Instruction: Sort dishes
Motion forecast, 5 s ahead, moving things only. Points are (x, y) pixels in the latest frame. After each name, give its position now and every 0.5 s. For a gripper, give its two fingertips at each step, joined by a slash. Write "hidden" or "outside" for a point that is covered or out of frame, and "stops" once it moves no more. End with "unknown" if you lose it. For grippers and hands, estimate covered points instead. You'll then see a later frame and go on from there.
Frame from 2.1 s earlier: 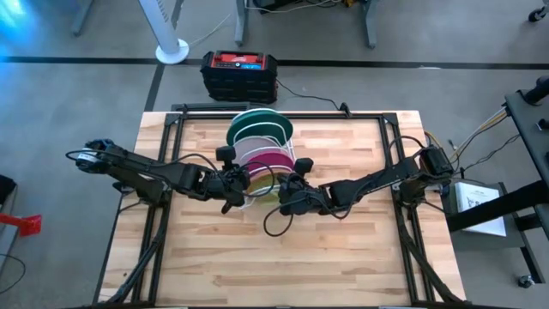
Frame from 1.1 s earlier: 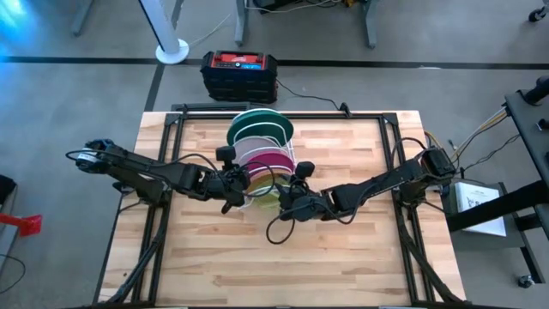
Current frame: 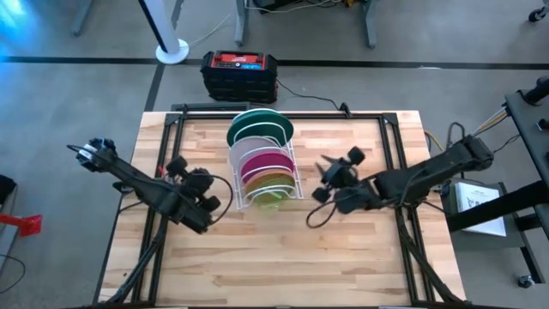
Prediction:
translucent green plate: (270, 193) (270, 193) (270, 193) (271, 193) (274, 191) (274, 191) (276, 190) (276, 190) (280, 189) (285, 190) (287, 206)
white wire dish rack: (264, 162) (264, 162) (264, 162) (265, 162) (268, 161) (268, 161) (268, 161) (269, 160) (274, 157) stops
dark teal plate: (260, 134) (260, 134) (260, 134) (260, 134) (262, 133) (262, 133) (262, 132) (262, 132) (270, 130) stops
lavender plate: (256, 156) (256, 156) (256, 156) (256, 156) (258, 155) (261, 154) (267, 152) (270, 151) (274, 150) stops
brown wooden plate: (270, 186) (270, 186) (270, 186) (271, 186) (273, 185) (273, 185) (273, 185) (274, 185) (279, 183) (284, 182) (283, 183)
robot's left gripper: (207, 172)/(207, 172) (218, 174)/(218, 174) (218, 177)/(218, 177) (226, 171)/(226, 171) (234, 171)/(234, 171) (232, 161)/(232, 161) (235, 154)/(235, 154) (237, 151)/(237, 151) (246, 149)/(246, 149) (251, 147)/(251, 147) (241, 152)/(241, 152)
robot's right gripper: (316, 162)/(321, 156) (332, 152)/(333, 152) stops

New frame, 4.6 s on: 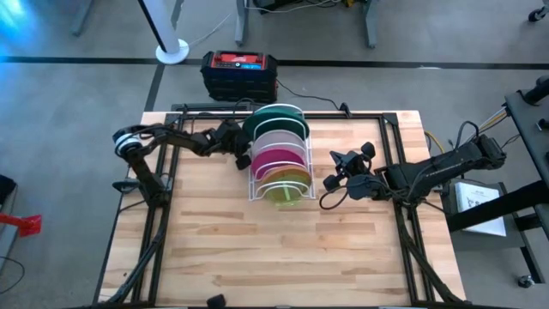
translucent green plate: (286, 191) (288, 210) (290, 229) (292, 240) (292, 240) (292, 241) (294, 230) (290, 191) (281, 167) (276, 178) (275, 182)
robot's left gripper: (250, 148)/(250, 148) (240, 147)/(240, 147) (229, 150)/(229, 150) (234, 175)/(234, 175) (233, 191)/(233, 191) (234, 198)/(234, 198) (234, 196)/(234, 196) (234, 188)/(234, 188) stops
robot's right gripper: (331, 152)/(331, 152) (331, 152)/(331, 152) (327, 158)/(327, 158) (316, 205)/(316, 204) (304, 230)/(308, 224) (306, 232)/(310, 226) (308, 223)/(308, 223) (316, 165)/(316, 165) (299, 156)/(299, 156) (293, 164)/(293, 164) (289, 167)/(289, 167)

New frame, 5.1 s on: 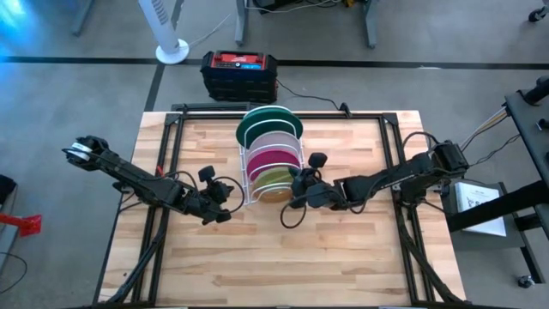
robot's left gripper: (233, 188)/(233, 188) (233, 188)/(233, 188) (233, 188)/(233, 188) (233, 188)/(233, 188) (233, 188)/(233, 188) (236, 197)/(236, 197) (246, 204)/(246, 204) (235, 175)/(235, 175) (211, 164)/(211, 164) (211, 160)/(211, 160) (210, 165)/(210, 165)
robot's right gripper: (289, 167)/(289, 167) (288, 169)/(290, 166) (287, 170)/(290, 165) (285, 174)/(289, 165) (284, 175)/(290, 164) (289, 180)/(294, 167) (301, 191)/(303, 176) (320, 175)/(324, 161) (340, 169)/(344, 155) (343, 159)/(347, 147) (348, 167)/(351, 156)

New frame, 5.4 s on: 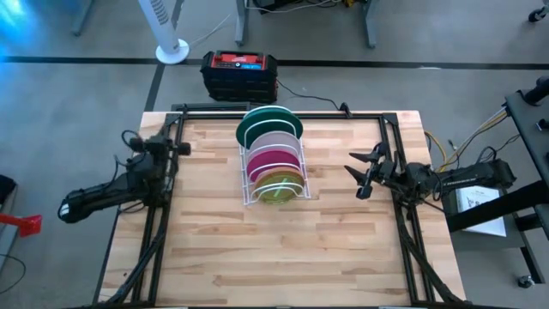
robot's right gripper: (344, 165)/(349, 154) (343, 174)/(345, 162) (343, 169)/(345, 159) (348, 167)/(351, 157) (348, 181)/(349, 169) (349, 194)/(348, 181) stops

